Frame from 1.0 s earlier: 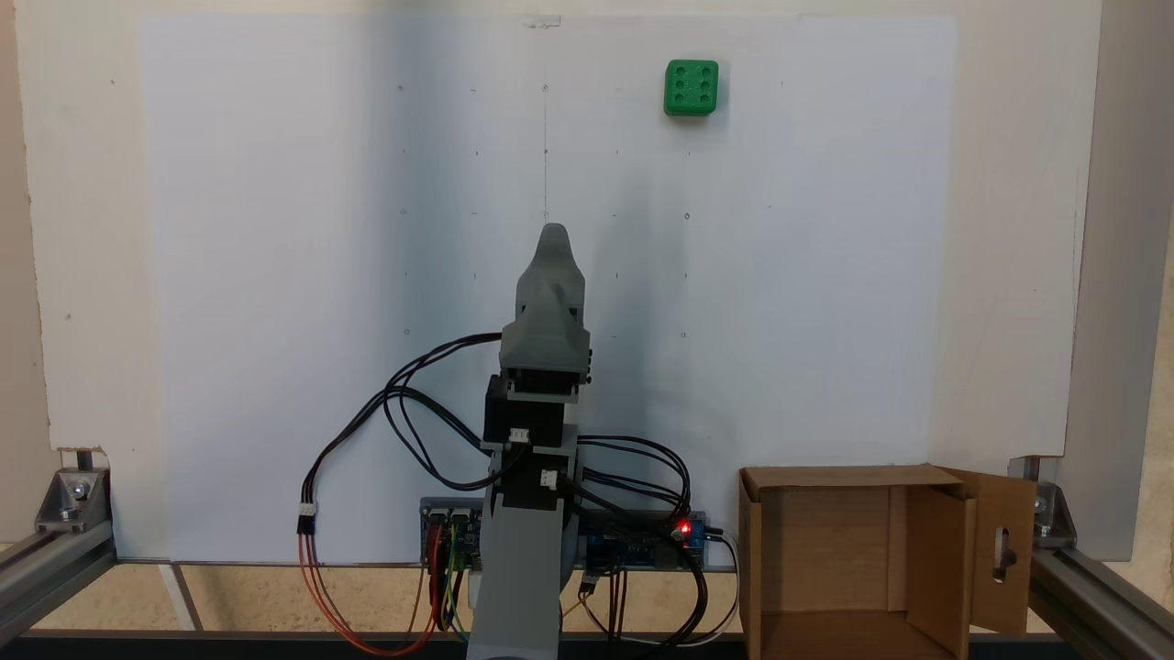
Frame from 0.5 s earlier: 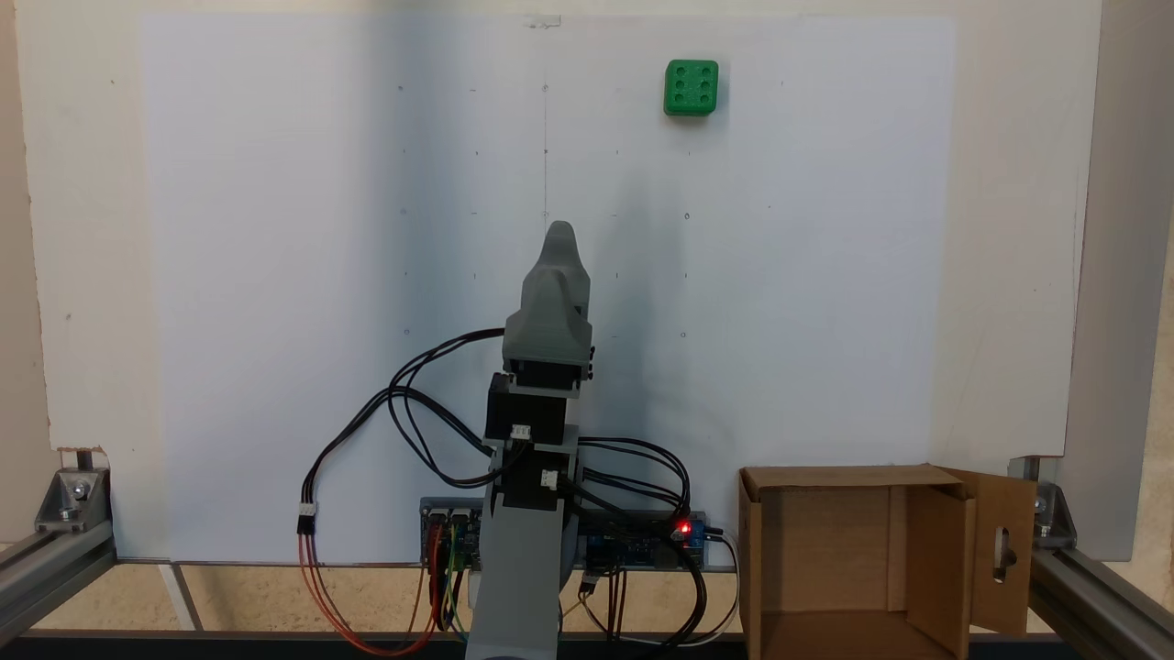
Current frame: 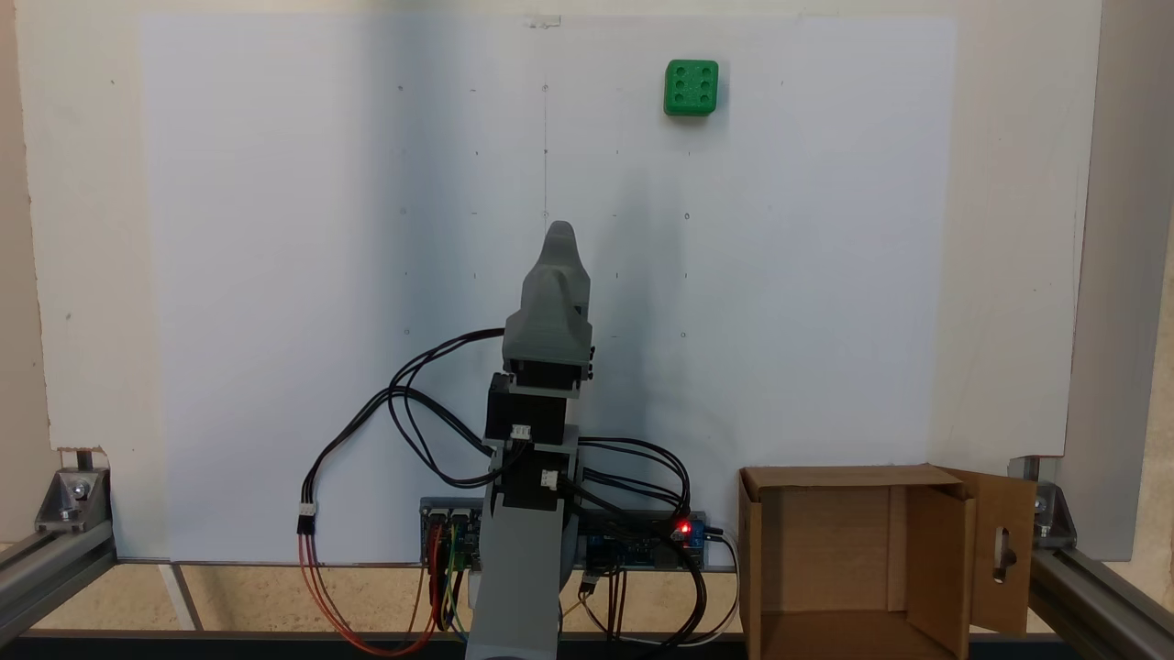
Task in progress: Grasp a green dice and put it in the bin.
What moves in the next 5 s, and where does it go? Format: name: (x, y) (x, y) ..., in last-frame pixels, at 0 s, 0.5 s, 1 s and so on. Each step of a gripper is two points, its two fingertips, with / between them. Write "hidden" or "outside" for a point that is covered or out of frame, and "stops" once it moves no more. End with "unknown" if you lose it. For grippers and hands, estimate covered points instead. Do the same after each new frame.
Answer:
gripper: (530, 356)/(544, 291) (551, 249)/(560, 227) (573, 143)/(577, 161) (622, 11)/(610, 97) outside/(676, 74) outside/(701, 38) outside/(696, 37) outside/(709, 14) outside/(731, 21) outside/(727, 27) outside/(725, 29)

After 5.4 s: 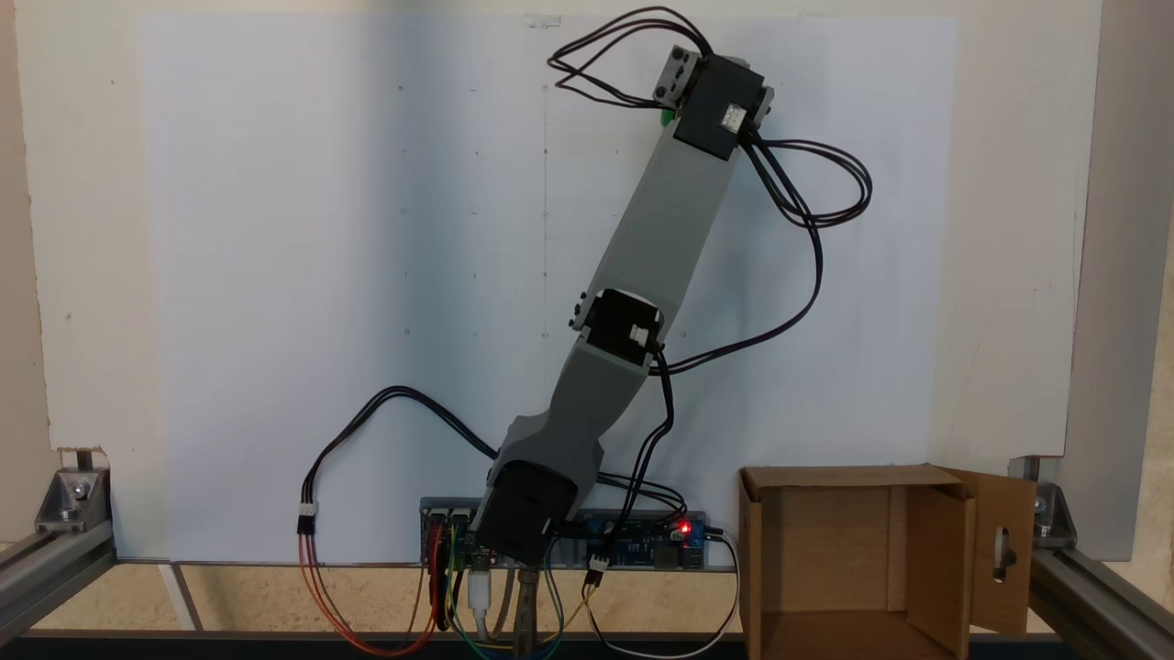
green dice: (690, 104) hidden hidden (869, 544) (866, 543) (844, 535) (835, 532) stops
gripper: outside/(728, 30) (745, 71)/(736, 110) (991, 372)/(949, 390) (1038, 589)/(988, 584) (1022, 592)/(956, 583) outside/(1088, 507) (741, 72)/(707, 122) (532, 138)/(537, 169) (535, 184)/(540, 186) (533, 273)/(539, 247) (520, 390)/(528, 312)

